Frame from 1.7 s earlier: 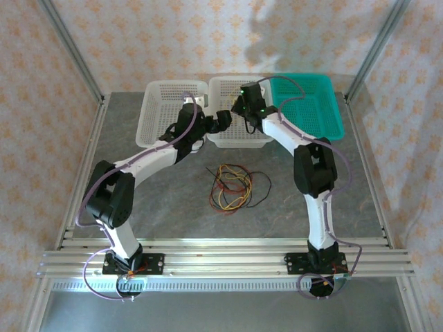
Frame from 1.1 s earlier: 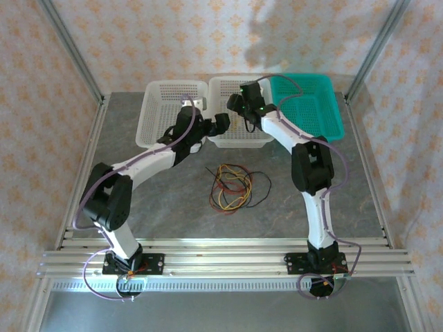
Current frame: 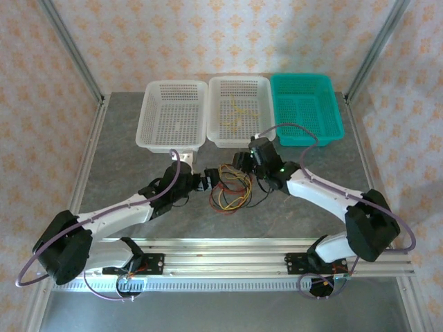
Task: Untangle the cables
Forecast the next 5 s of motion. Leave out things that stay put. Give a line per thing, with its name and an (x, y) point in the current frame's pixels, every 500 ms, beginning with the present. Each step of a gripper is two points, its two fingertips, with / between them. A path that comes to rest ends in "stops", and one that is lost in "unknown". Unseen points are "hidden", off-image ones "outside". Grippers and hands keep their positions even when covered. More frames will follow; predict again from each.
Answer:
yellow cable: (233, 183) (233, 183) (233, 183) (233, 183) (233, 183) (232, 182) (232, 178) (236, 173) (239, 171) (241, 170) (244, 170)
yellow cable: (233, 189) (233, 189) (233, 189) (233, 189) (232, 189) (232, 187) (232, 183) (235, 178) (237, 177) (237, 182) (235, 187)
robot's left gripper: (195, 171)/(216, 171) (191, 189)/(210, 185) (198, 196)/(217, 195) (199, 197)/(219, 199) (196, 197)/(217, 199) (194, 194)/(215, 196) (192, 187)/(214, 187) (194, 174)/(215, 174) (204, 170)/(226, 172) (206, 171)/(227, 173) (209, 172)/(222, 174)
robot's right gripper: (237, 159)/(247, 160) (230, 182)/(238, 183) (237, 197)/(243, 199) (235, 199)/(241, 201) (231, 197)/(238, 201) (233, 196)/(236, 198) (236, 188)/(236, 188) (245, 182)/(245, 182) (245, 180)/(245, 180) (249, 180)/(249, 180) (258, 181)/(258, 181)

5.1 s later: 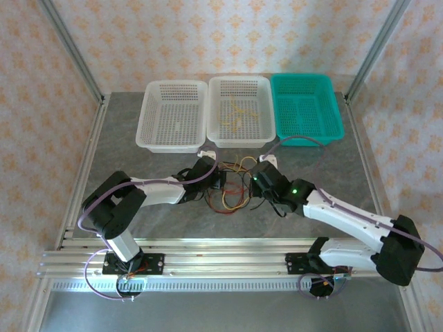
yellow cable: (244, 170) (236, 174) (234, 175) (237, 172) (243, 167) (245, 164) (245, 164) (245, 163) (245, 164) (243, 166) (240, 169)
yellow cable: (234, 188) (234, 188) (235, 188) (235, 187) (237, 187) (238, 185) (238, 185) (236, 185) (232, 185) (229, 186) (225, 186)
robot's left gripper: (211, 172)/(222, 174) (217, 172)/(221, 172) (218, 167)/(222, 168) (211, 170)/(226, 172) (209, 170)/(225, 174) (207, 159)/(223, 169) (217, 157)/(229, 170) (223, 155)/(233, 167) (226, 159)/(230, 164) (226, 159)/(229, 162) (222, 155)/(223, 156)
robot's right gripper: (256, 181)/(256, 181) (248, 185)/(248, 185) (246, 189)/(246, 189) (250, 182)/(250, 182) (254, 178)/(254, 178) (255, 174)/(255, 174) (256, 174)/(256, 174) (256, 173)/(256, 173) (256, 173)/(256, 173) (256, 178)/(256, 178) (260, 181)/(260, 181)

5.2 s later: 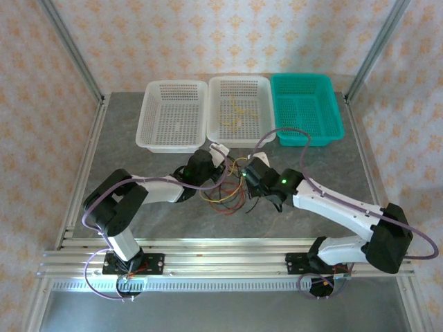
yellow cable: (239, 170) (237, 172) (236, 175) (239, 177) (257, 164) (276, 150) (273, 137) (257, 124) (241, 111) (235, 107) (235, 110)
robot's left gripper: (221, 156)/(222, 156) (221, 155)/(222, 156) (218, 155)/(219, 155) (219, 151)/(220, 151) (217, 154)/(218, 155) (215, 158)/(221, 161) (205, 155)/(225, 162) (189, 150)/(211, 149) (190, 150)/(211, 147) (195, 155)/(214, 152) (197, 168)/(213, 168)
robot's right gripper: (257, 182)/(257, 182) (252, 187)/(252, 187) (251, 186)/(251, 186) (246, 197)/(246, 197) (250, 182)/(250, 182) (275, 167)/(275, 167) (282, 160)/(282, 160) (267, 138)/(267, 138) (246, 108)/(246, 108) (237, 111)/(241, 113) (245, 114)/(251, 116)

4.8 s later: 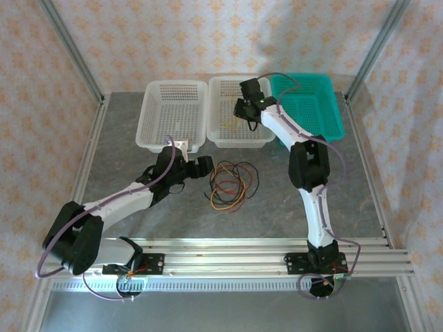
yellow cable: (228, 188) (228, 188) (228, 188) (228, 186) (228, 180) (228, 177) (228, 175) (237, 173) (239, 172) stops
black cable: (227, 182) (227, 181) (227, 181) (226, 180) (226, 177) (226, 175) (226, 174) (232, 170) stops
robot's left gripper: (195, 161)/(212, 160) (203, 188)/(219, 190) (209, 201)/(220, 204) (218, 198)/(218, 198) (221, 184)/(221, 184) (225, 182)/(225, 182) (225, 183)/(225, 183) (204, 164)/(219, 167) (205, 158)/(222, 163) (220, 162)/(231, 165) (214, 156)/(230, 159)
robot's right gripper: (239, 111)/(245, 113) (243, 140)/(248, 141) (257, 158)/(262, 159) (261, 156)/(265, 157) (259, 159)/(265, 161) (248, 167)/(255, 170) (245, 170)/(246, 170) (256, 161)/(256, 161) (257, 149)/(257, 149) (253, 154)/(253, 154) (255, 154)/(255, 154)

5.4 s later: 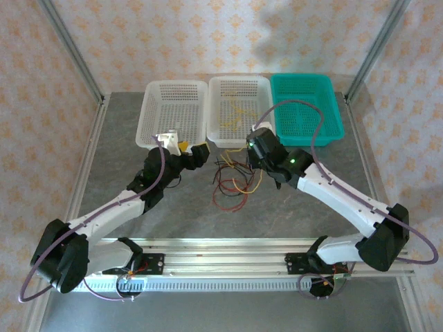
yellow cable: (243, 170) (247, 167) (254, 163) (261, 149) (266, 131) (248, 108) (236, 100) (238, 105) (239, 111) stops
robot's left gripper: (188, 143)/(206, 144) (186, 140)/(203, 145) (189, 139)/(207, 148) (195, 131)/(214, 140) (199, 123)/(221, 126) (203, 111)/(225, 109) (200, 110)/(221, 105) (202, 112)/(222, 107) (201, 122)/(222, 120) (189, 153)/(210, 151) (186, 180)/(204, 175)
robot's right gripper: (258, 150)/(258, 150) (254, 144)/(254, 144) (262, 139)/(262, 139) (269, 133)/(269, 133) (284, 121)/(284, 121) (266, 101)/(266, 101) (250, 95)/(250, 95) (247, 101)/(253, 103) (252, 98)/(264, 102) (234, 138)/(243, 138) (229, 166)/(237, 165)

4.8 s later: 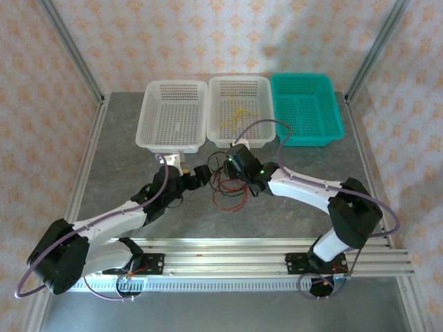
black cable: (228, 172) (228, 172) (228, 172) (228, 172) (229, 173) (232, 176) (237, 178) (243, 170) (251, 154) (264, 144) (276, 135)
black cable: (231, 181) (231, 181) (231, 181) (231, 182) (233, 182) (239, 186) (247, 193) stops
robot's left gripper: (188, 170)/(207, 167) (183, 178)/(198, 170) (180, 175)/(192, 166) (180, 174)/(193, 166) (185, 170)/(201, 165) (200, 167)/(214, 167) (221, 162)/(235, 167) (229, 164)/(243, 170) (226, 170)/(241, 175) (225, 175)/(241, 179) (223, 145)/(242, 149)
robot's right gripper: (229, 164)/(238, 163) (220, 166)/(229, 165) (214, 161)/(225, 159) (218, 161)/(222, 160) (225, 156)/(225, 156) (238, 146)/(238, 146) (247, 131)/(247, 131) (257, 120)/(257, 120) (273, 104)/(273, 104) (290, 92)/(290, 92) (300, 82)/(300, 82)

